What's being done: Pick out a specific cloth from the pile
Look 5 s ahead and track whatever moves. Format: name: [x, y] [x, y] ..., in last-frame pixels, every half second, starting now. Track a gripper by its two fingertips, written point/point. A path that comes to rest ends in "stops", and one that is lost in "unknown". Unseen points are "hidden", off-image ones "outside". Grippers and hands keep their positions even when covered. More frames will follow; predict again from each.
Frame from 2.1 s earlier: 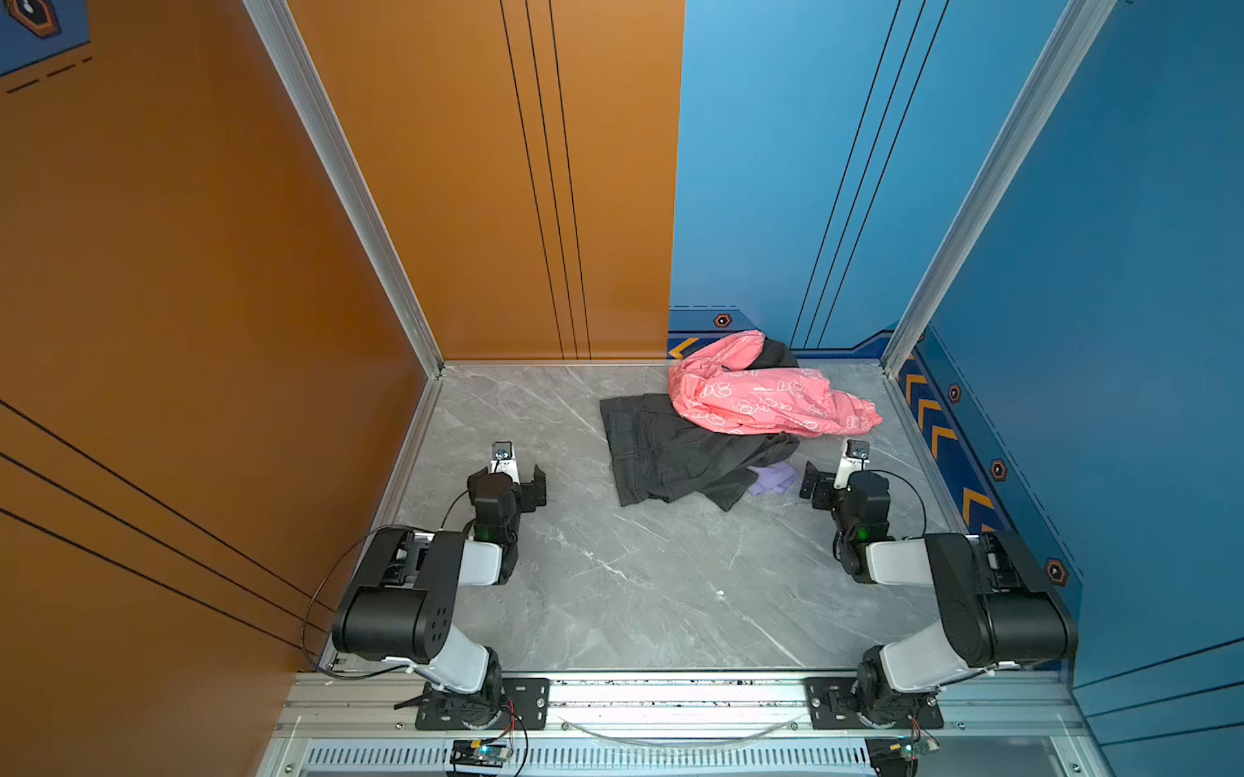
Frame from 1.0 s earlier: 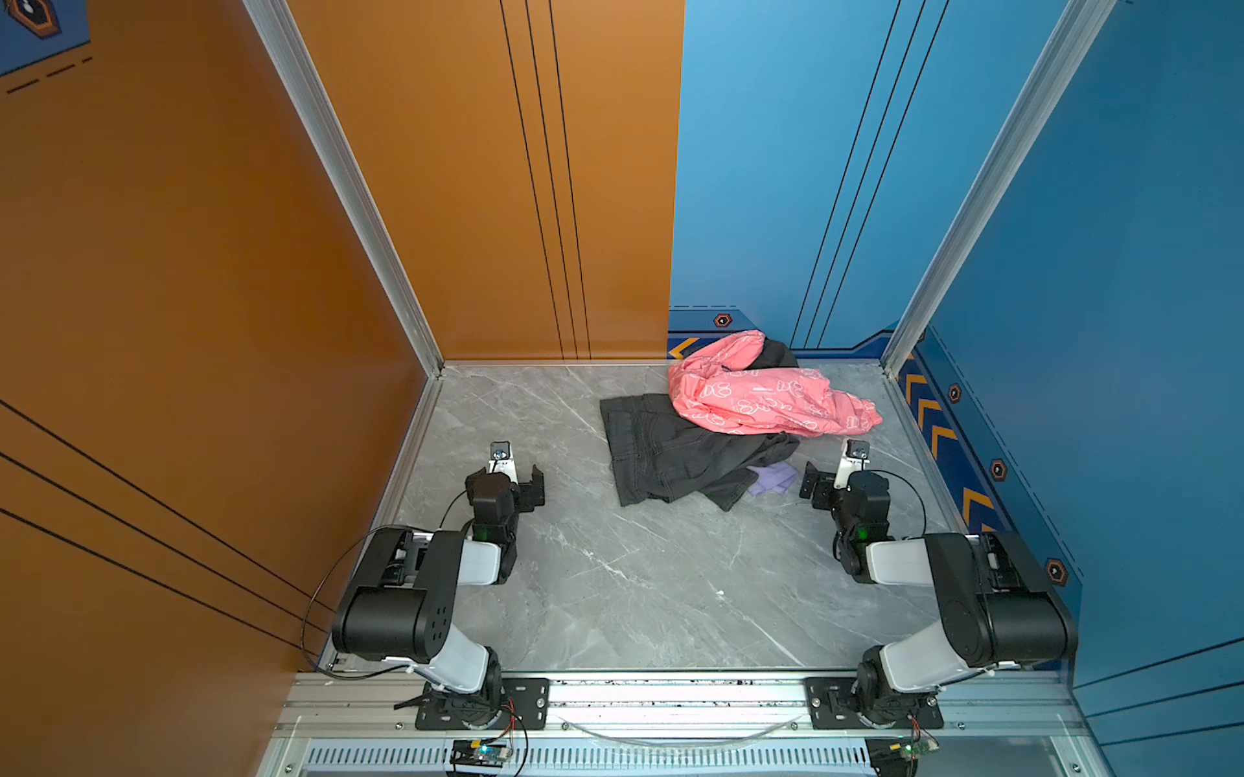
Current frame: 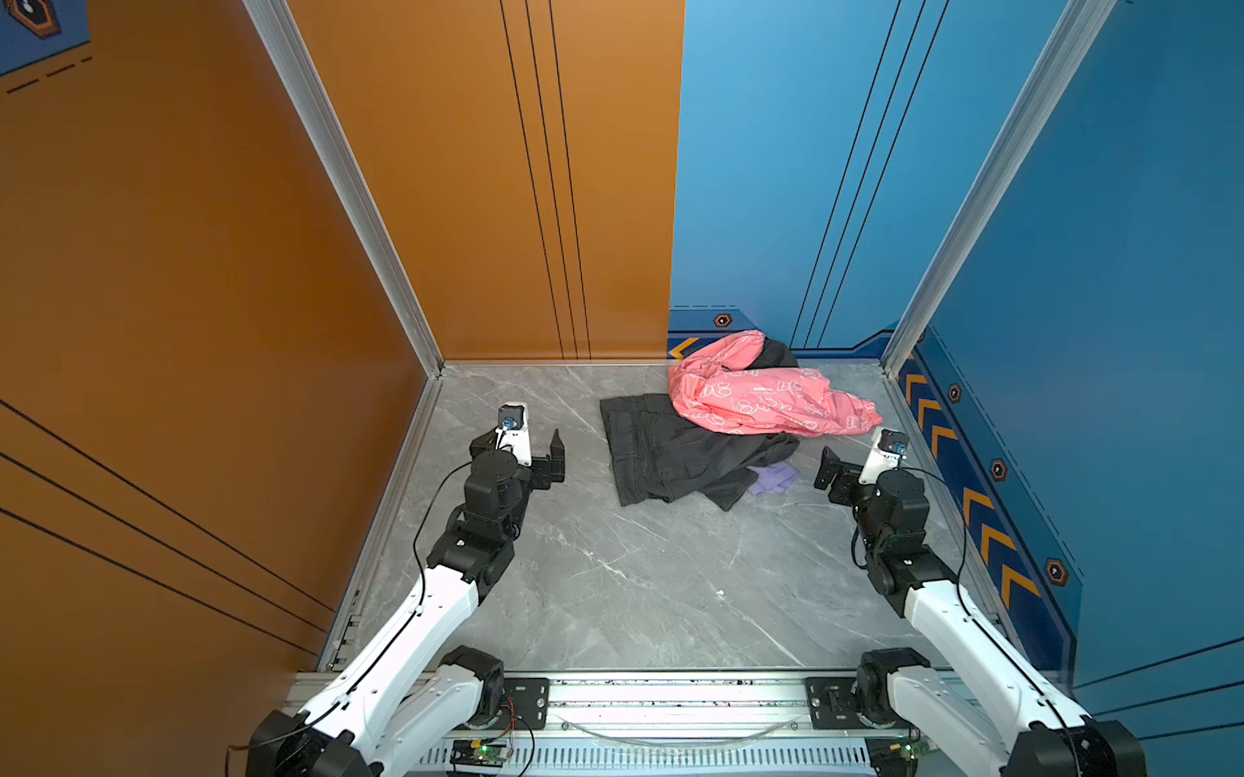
purple cloth: [772, 468] [772, 468] [772, 468] [772, 468] [772, 468] [772, 468] [772, 468] [774, 455] [805, 431] [834, 406] [871, 361]
dark grey cloth: [690, 441] [690, 441] [690, 441] [690, 441] [690, 441] [690, 441] [690, 441] [694, 443] [741, 451] [777, 449] [785, 456]
left gripper: [492, 429]/[558, 427] [529, 462]/[585, 474] [532, 472]/[589, 489] [534, 478]/[590, 497] stops
right gripper: [826, 447]/[881, 456] [807, 453]/[855, 456] [799, 465]/[833, 463] [791, 473]/[814, 465] [780, 477]/[798, 463] [776, 476]/[791, 462] [772, 474]/[777, 468] [783, 451]/[789, 445] [816, 392]/[822, 387] [853, 317]/[861, 309] [935, 175]/[947, 169]

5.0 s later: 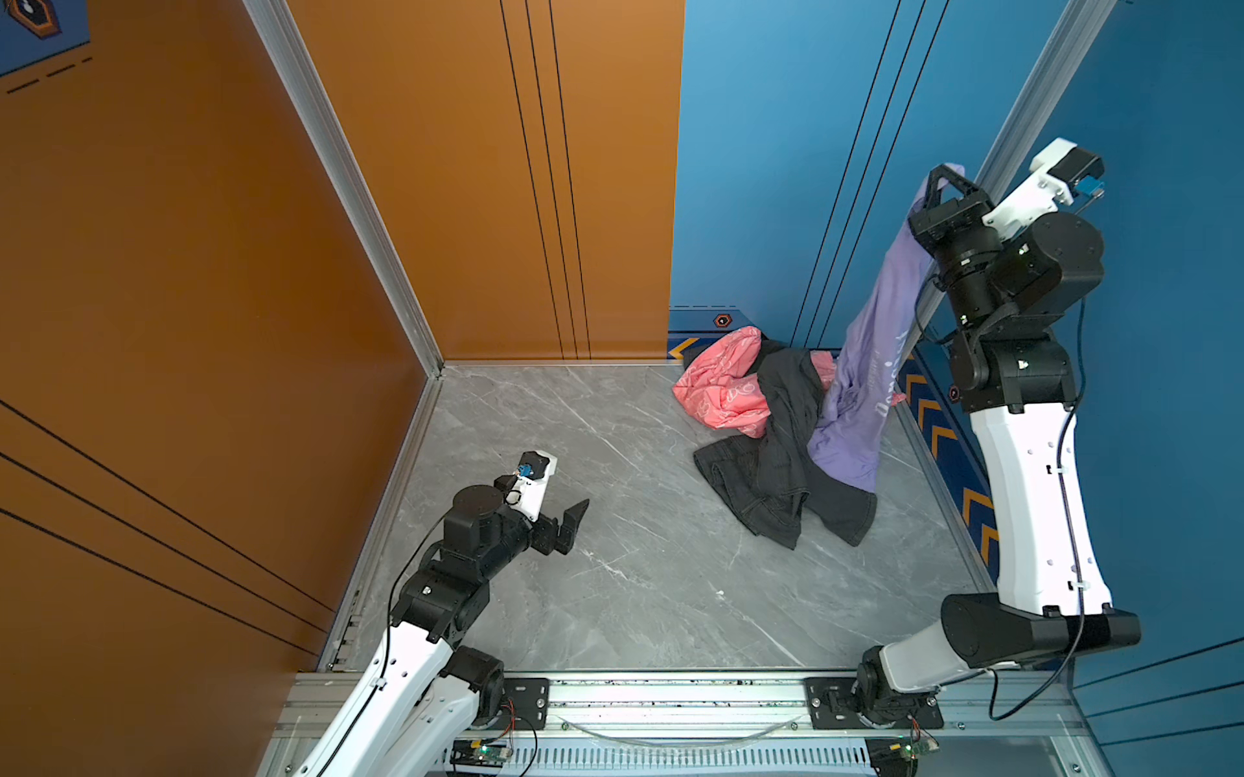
purple cloth: [871, 361] [804, 405] [741, 449] [741, 449] [741, 449] [749, 447] [781, 423] [766, 382] [678, 385] [665, 445] [667, 456]
right gripper: [935, 175]/[947, 169] [801, 299]/[818, 290] [694, 422]/[717, 412] [809, 416]/[826, 399] [798, 421]/[814, 403] [809, 413]/[817, 405] [823, 345]/[831, 338] [739, 244]/[749, 238] [608, 275]/[618, 269] [608, 372]/[624, 365] [689, 397]/[717, 388]

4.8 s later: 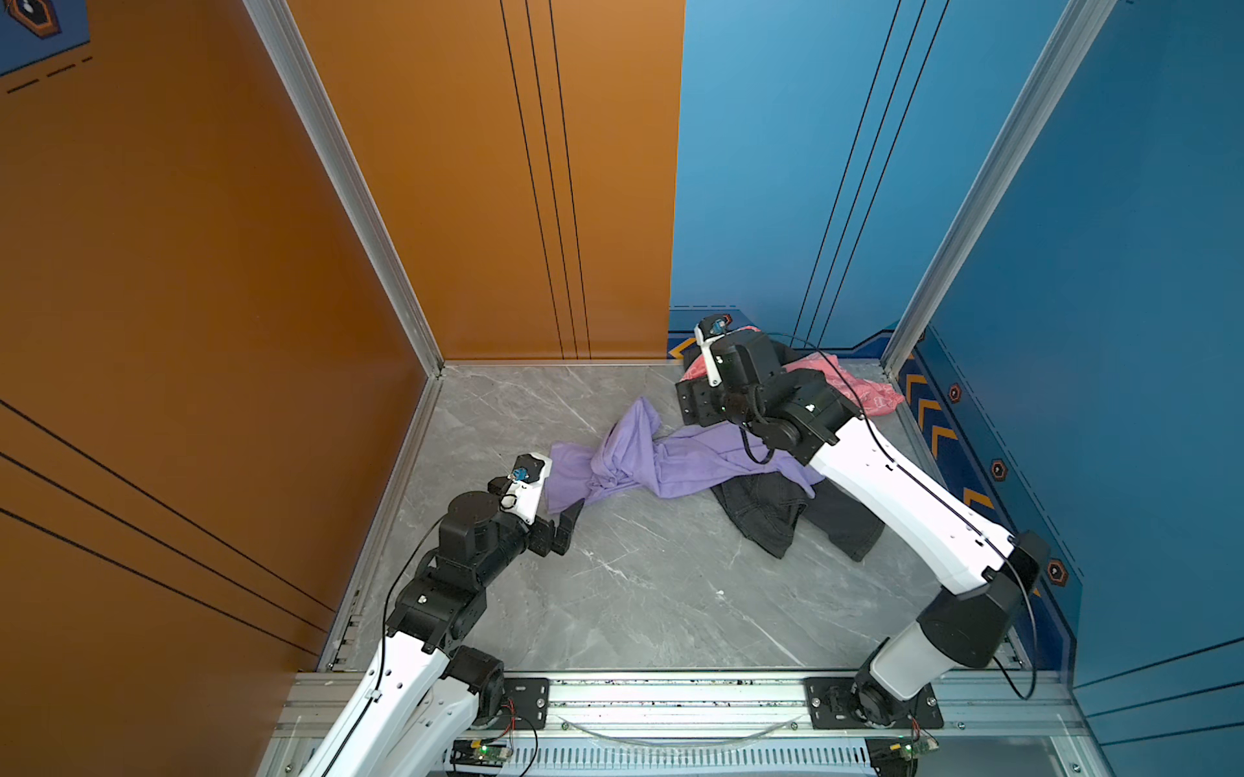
purple cloth: [667, 456] [667, 456] [667, 456] [664, 456] [661, 460] [642, 452] [619, 462] stops
left gripper: [525, 480]/[585, 499] [525, 480]/[585, 499] [525, 480]/[585, 499] [525, 480]/[585, 499] [525, 480]/[585, 499] [525, 480]/[583, 499] [521, 480]/[581, 498] [517, 480]/[577, 495] [529, 480]/[585, 495] [585, 456]/[632, 468] [640, 445]/[661, 456]
right gripper: [676, 387]/[707, 379] [713, 419]/[737, 406] [750, 452]/[766, 434] [760, 456]/[770, 444] [763, 425]/[771, 415] [696, 384]/[704, 374] [585, 421]/[598, 410] [595, 416]/[626, 404] [680, 431]/[723, 427] [781, 462]/[828, 464] [811, 464]/[859, 472]

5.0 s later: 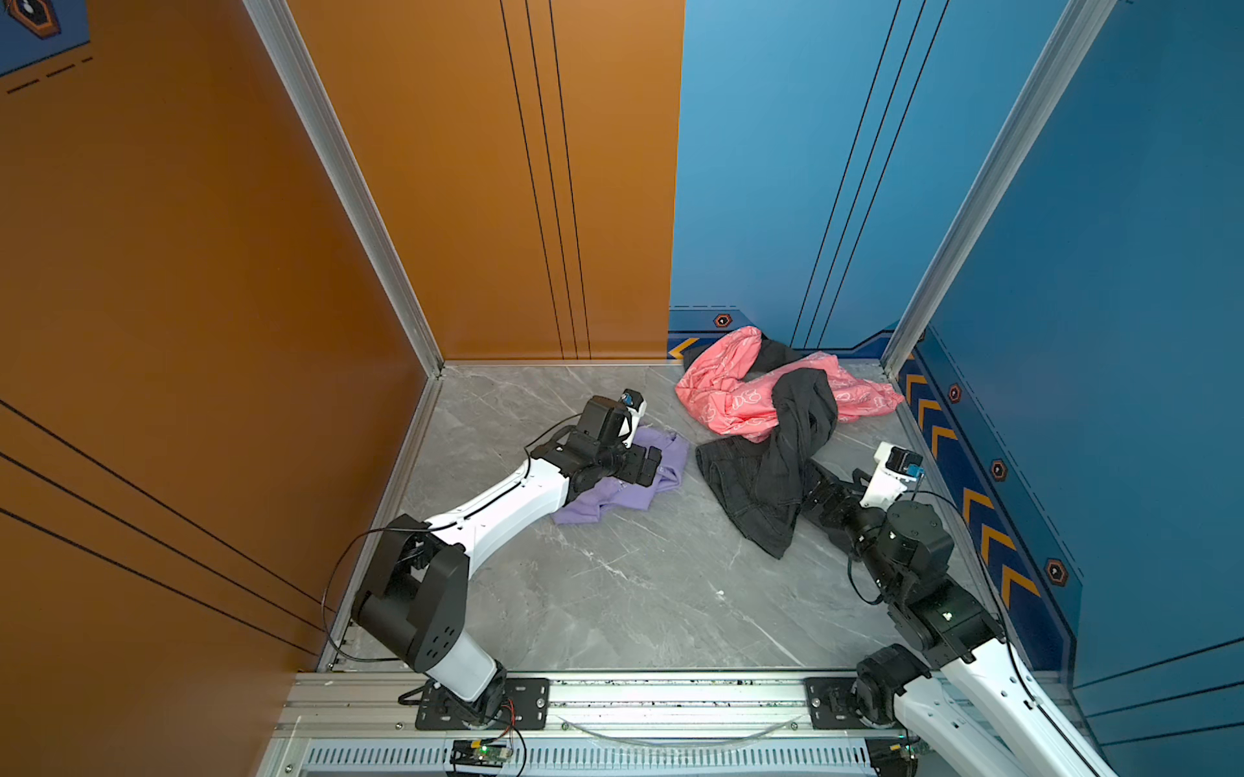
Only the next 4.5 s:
purple cloth: [618, 468] [618, 468] [609, 464] [585, 454] [561, 459] stops
left gripper: [640, 445]/[661, 456] [641, 456]/[657, 465] [629, 447]/[635, 451] [578, 403]/[588, 407] [537, 400]/[564, 402] [505, 417]/[547, 418] [481, 448]/[536, 444] [475, 466]/[533, 460] stops

